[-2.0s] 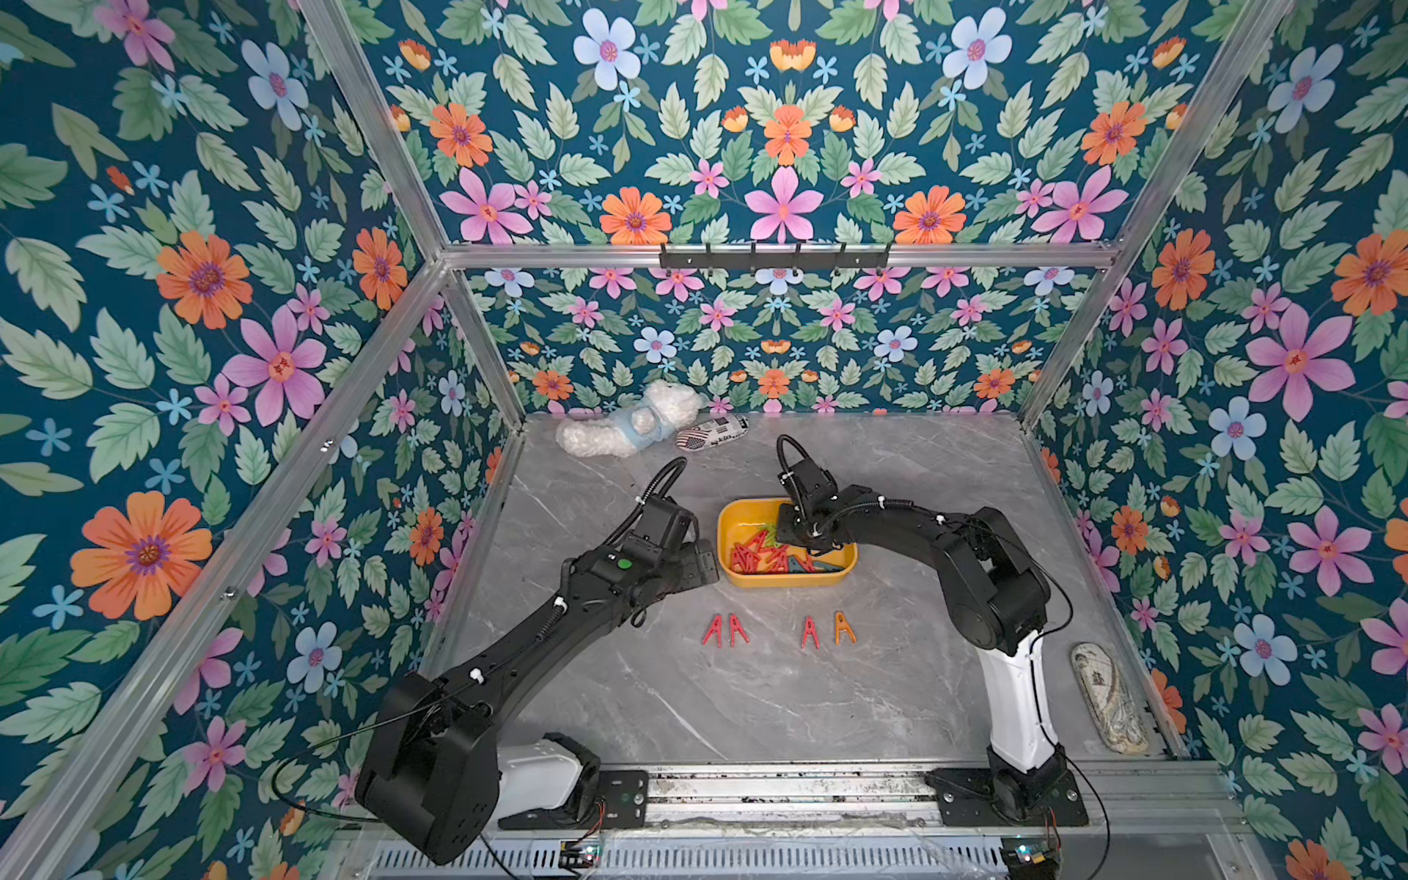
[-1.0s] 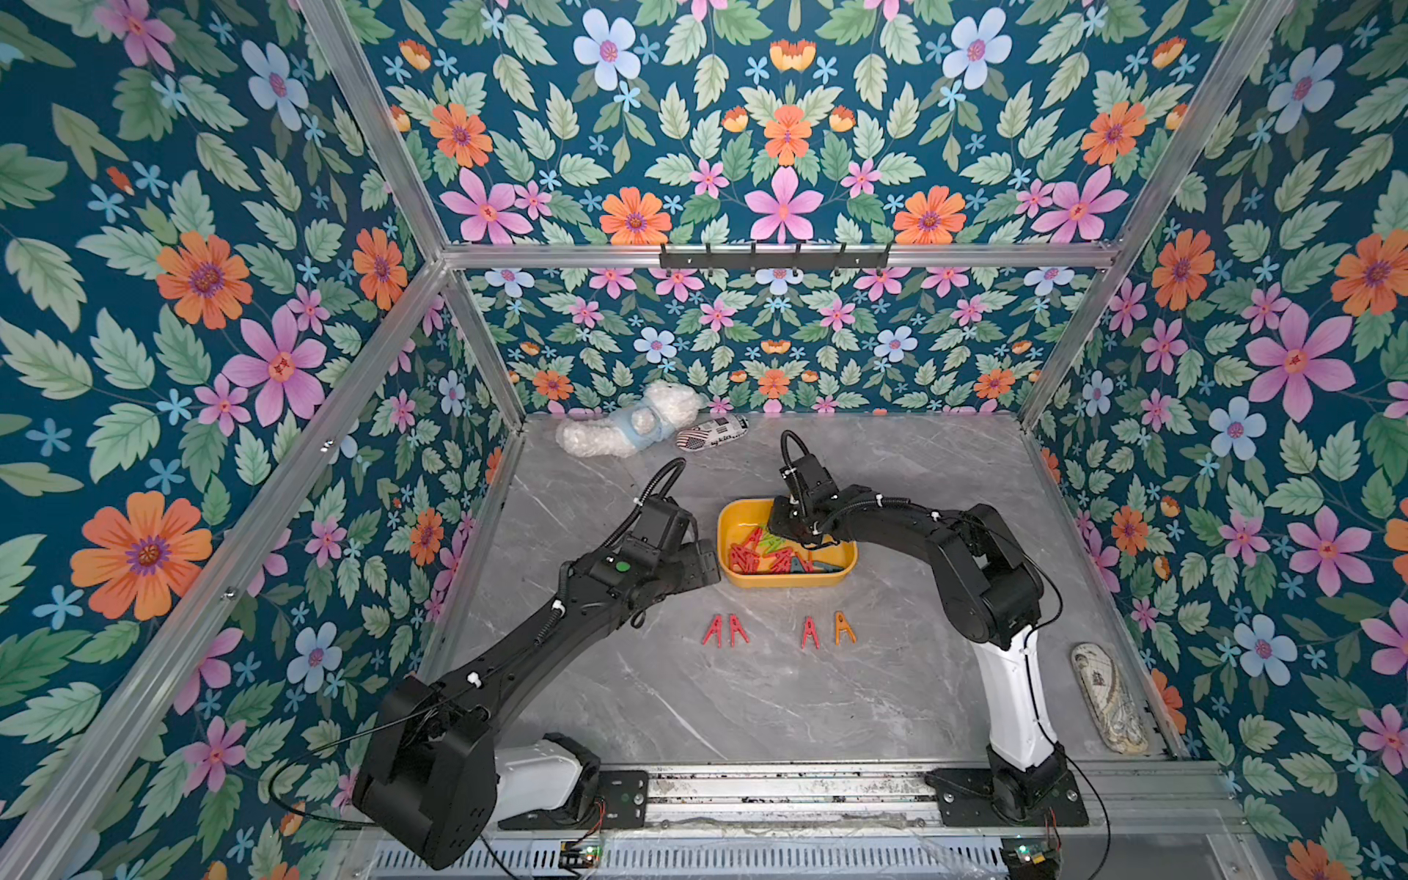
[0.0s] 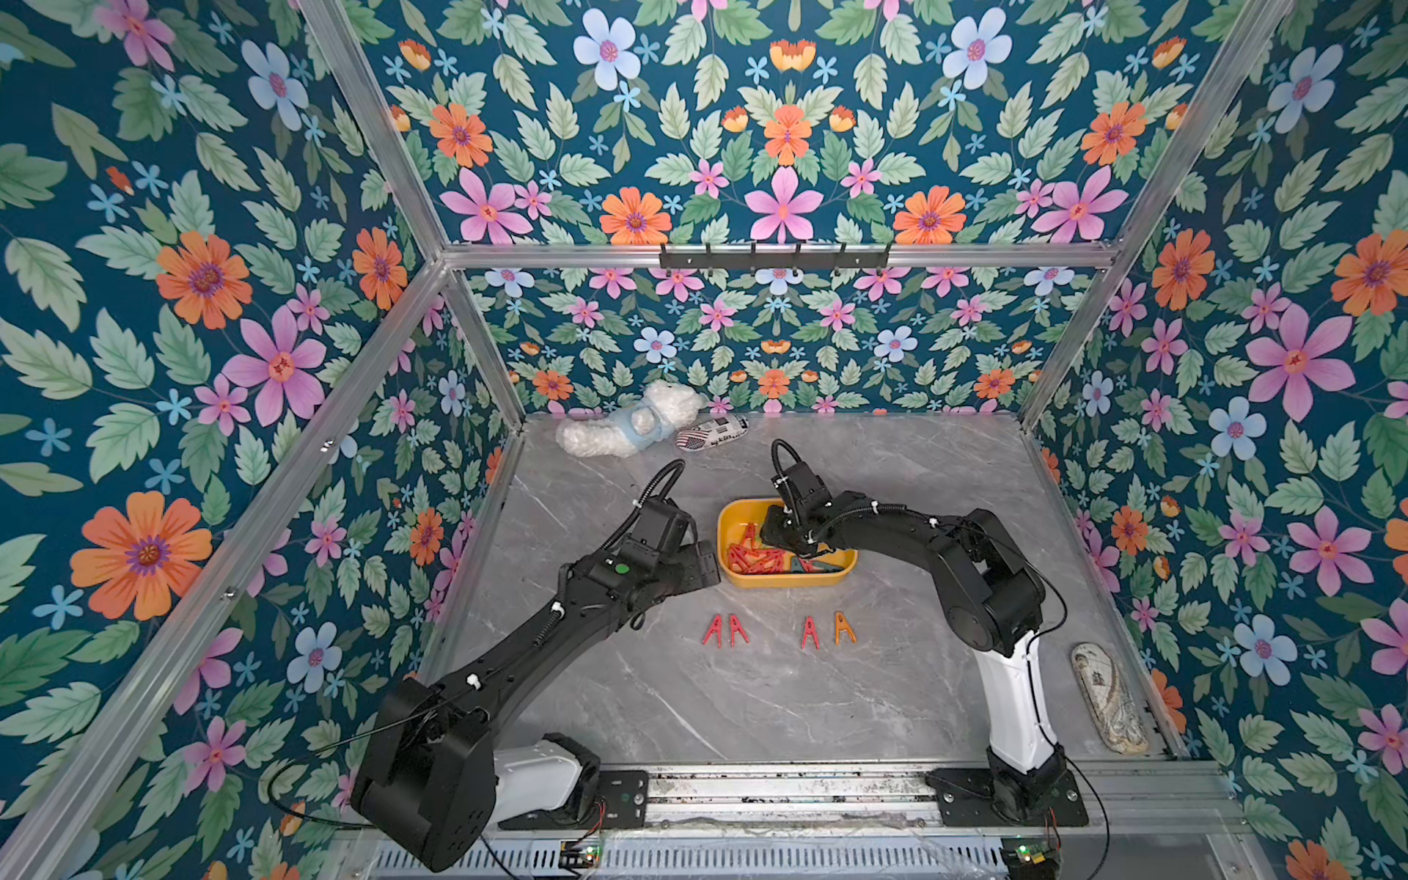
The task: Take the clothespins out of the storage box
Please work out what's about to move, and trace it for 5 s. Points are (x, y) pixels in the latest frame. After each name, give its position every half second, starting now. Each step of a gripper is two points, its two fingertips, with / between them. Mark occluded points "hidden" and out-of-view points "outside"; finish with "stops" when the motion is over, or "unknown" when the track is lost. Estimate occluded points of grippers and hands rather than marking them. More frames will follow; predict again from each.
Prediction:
robot's right gripper: (758, 534)/(776, 541) (768, 534)/(784, 538) (778, 535)/(797, 539) (785, 549)/(797, 552) (787, 542)/(788, 542) (795, 532)/(797, 532) (811, 556)/(813, 557) (792, 620)/(793, 621) (789, 642)/(791, 643) (780, 634)/(790, 636) (787, 587)/(817, 595)

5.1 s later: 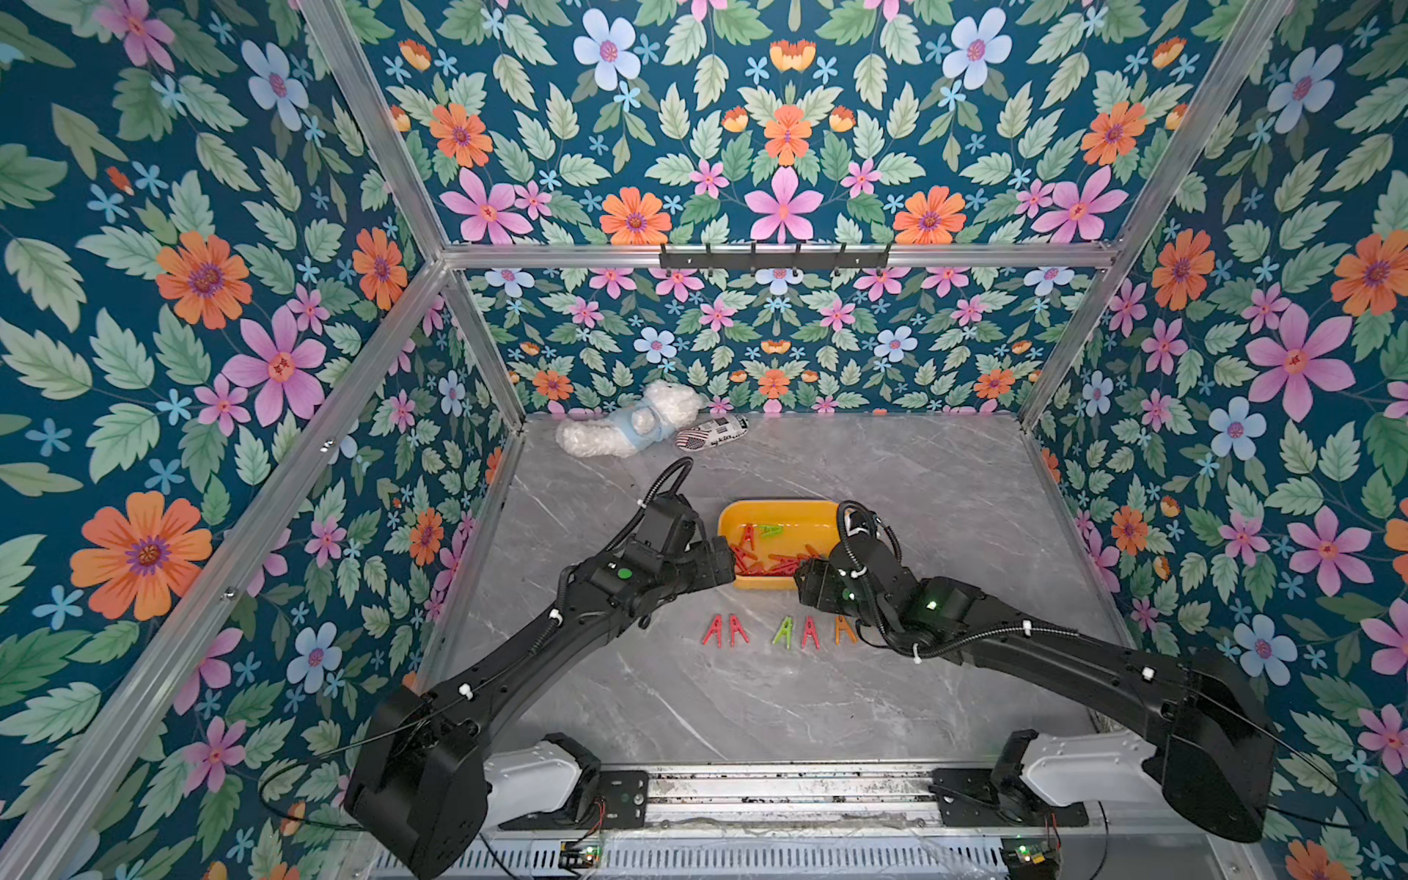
robot's left gripper: (684, 571)/(734, 558) (731, 541)/(759, 537) (753, 523)/(772, 525) (759, 528)/(775, 533) (761, 527)/(776, 532) (763, 534)/(775, 539) (766, 535)/(772, 537) (771, 531)/(772, 531) (745, 546)/(746, 546) (705, 582)/(706, 582) (682, 626)/(684, 626)
robot's right gripper: (797, 573)/(836, 585) (826, 545)/(870, 564) (831, 534)/(870, 554) (830, 530)/(869, 551) (828, 531)/(867, 551) (827, 532)/(866, 552) (825, 532)/(864, 553) (827, 534)/(865, 555) (811, 537)/(846, 555) (775, 544)/(810, 558) (762, 548)/(797, 560)

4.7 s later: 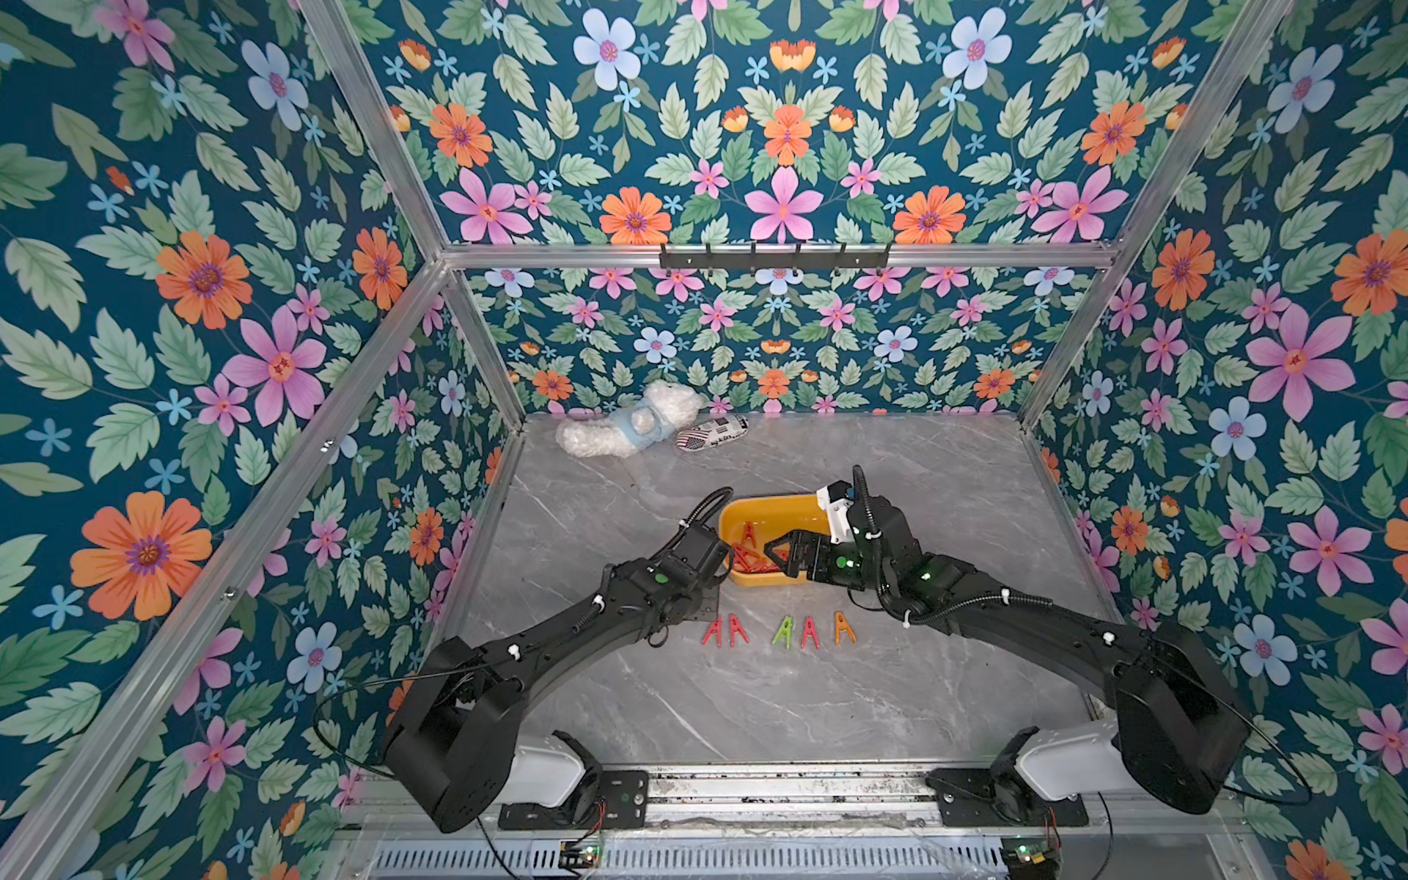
robot's left gripper: (694, 597)/(695, 598) (682, 636)/(683, 636) (689, 642)/(691, 642) (686, 639)/(699, 639) (669, 599)/(724, 596) (655, 575)/(712, 568) (648, 577)/(705, 569) (645, 577)/(702, 569) (651, 575)/(708, 567) (678, 562)/(732, 556) (709, 550)/(761, 547)
robot's right gripper: (767, 546)/(802, 559) (762, 549)/(798, 561) (763, 552)/(799, 565) (761, 546)/(798, 559) (756, 532)/(789, 538) (751, 537)/(768, 538) (747, 540)/(759, 541) (750, 539)/(753, 539) (764, 535)/(766, 535) (801, 543)/(802, 543) (862, 590)/(863, 591)

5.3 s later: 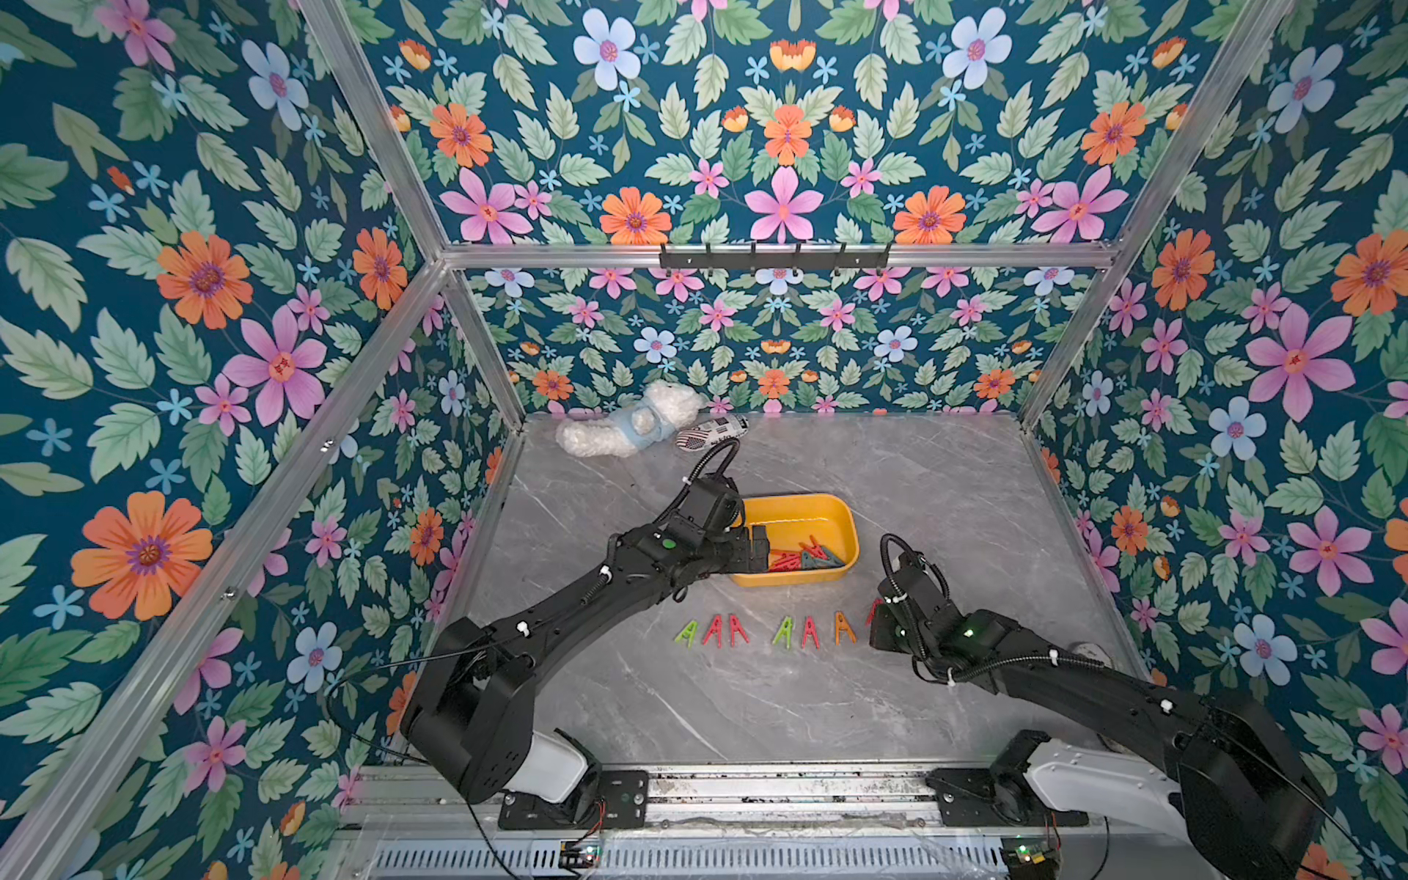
robot's left gripper: (716, 550)/(767, 547) (713, 555)/(765, 551) (709, 554)/(760, 550) (725, 543)/(766, 539) (759, 533)/(783, 533) (793, 528)/(813, 529) (796, 535)/(810, 536) (799, 537)/(803, 537) (796, 529)/(797, 529) (805, 529)/(813, 529) (809, 533)/(817, 533)
robot's right gripper: (879, 622)/(880, 622) (881, 639)/(883, 640) (870, 633)/(884, 636) (854, 584)/(889, 593) (863, 551)/(910, 569) (875, 539)/(920, 558) stops

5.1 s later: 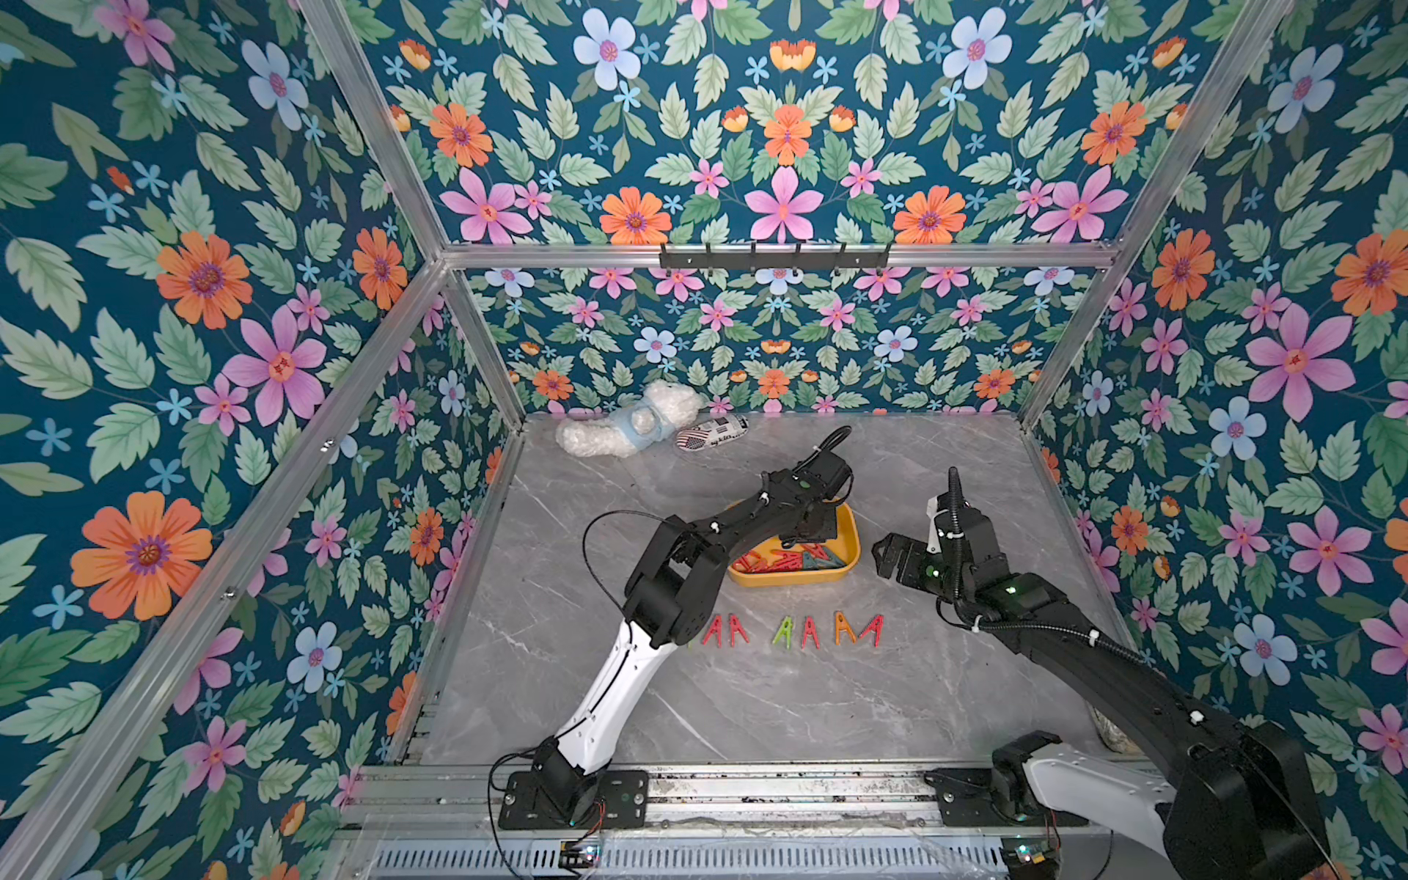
red clothespin: (816, 548) (816, 548) (816, 548) (816, 548) (816, 548) (816, 548) (817, 545) (834, 553) (873, 583) (895, 629) (898, 636)
robot's left gripper: (809, 534)/(817, 533) (814, 533)/(814, 533) (805, 513)/(805, 513) (758, 518)/(788, 513) (708, 523)/(758, 509) (696, 522)/(745, 505) (693, 523)/(743, 506) (696, 526)/(745, 510) (704, 523)/(754, 511) (699, 526)/(749, 512) (694, 535)/(744, 522)
robot's right gripper: (875, 545)/(920, 563) (874, 545)/(919, 563) (872, 545)/(917, 563) (836, 519)/(881, 532) (811, 524)/(827, 526) (806, 543)/(819, 544) (811, 538)/(812, 539) (822, 514)/(823, 514) (874, 561)/(875, 561) (905, 621)/(906, 621) (894, 611)/(908, 616)

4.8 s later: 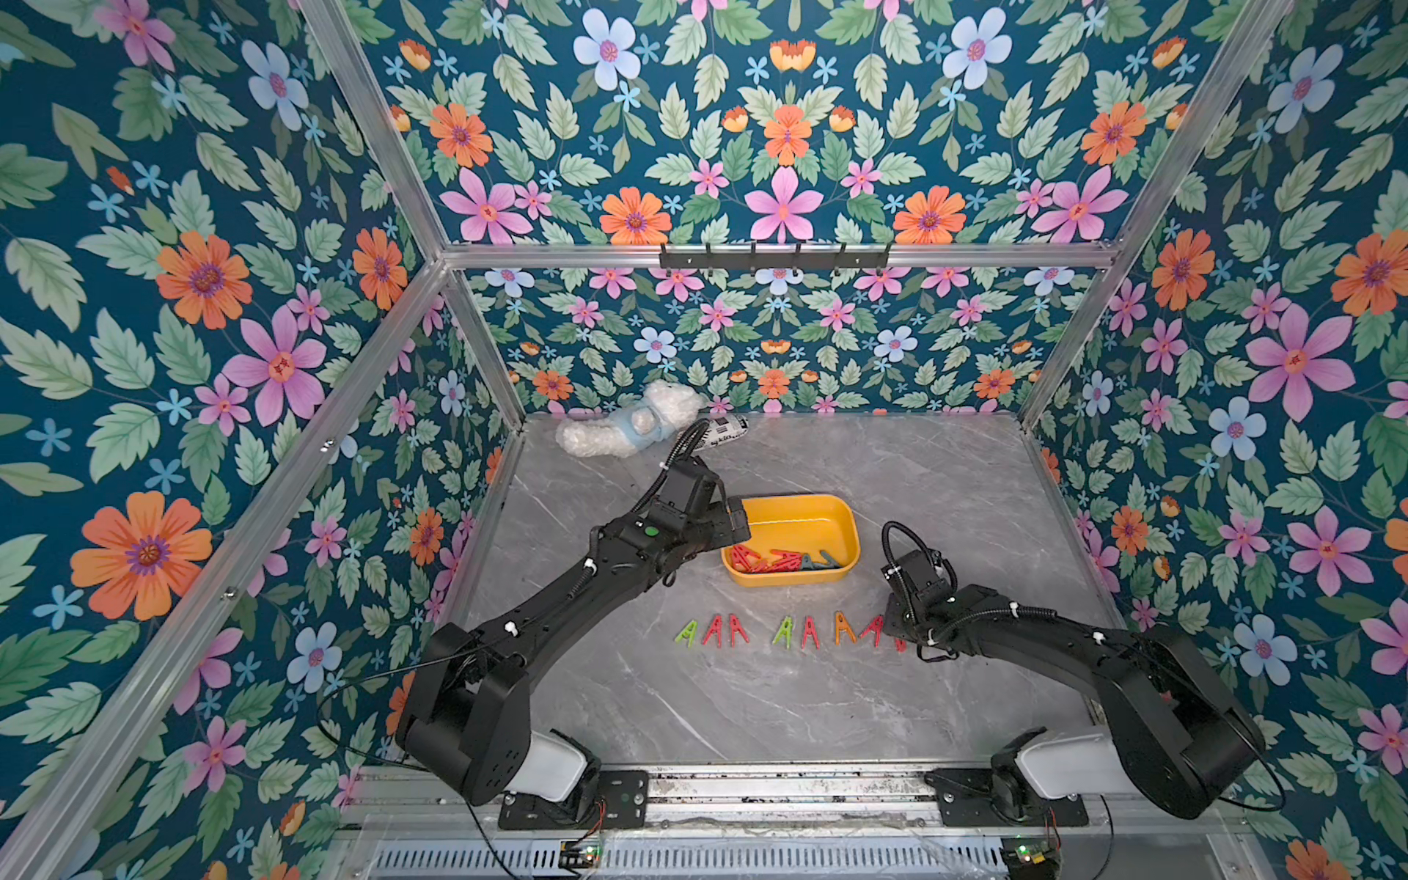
teal clothespin: (823, 561) (823, 561) (823, 561) (823, 561) (823, 559) (814, 539) (790, 517) (792, 517) (801, 526) stops
robot's left gripper: (695, 531)/(745, 517) (694, 537)/(742, 525) (694, 534)/(735, 523) (703, 531)/(731, 524) (720, 539)/(723, 538) (713, 537)/(715, 536) (724, 548)/(726, 547) (725, 539)/(727, 538) (730, 537)/(735, 536) (720, 519)/(746, 515) (688, 506)/(739, 492)
robot's right gripper: (901, 620)/(906, 622) (880, 583)/(909, 595) (845, 532)/(891, 549) (839, 518)/(885, 532) (831, 512)/(876, 528) (842, 505)/(886, 524) (846, 501)/(889, 520) (847, 501)/(889, 521) (839, 503)/(882, 521) (807, 502)/(834, 509) (789, 522)/(802, 524)

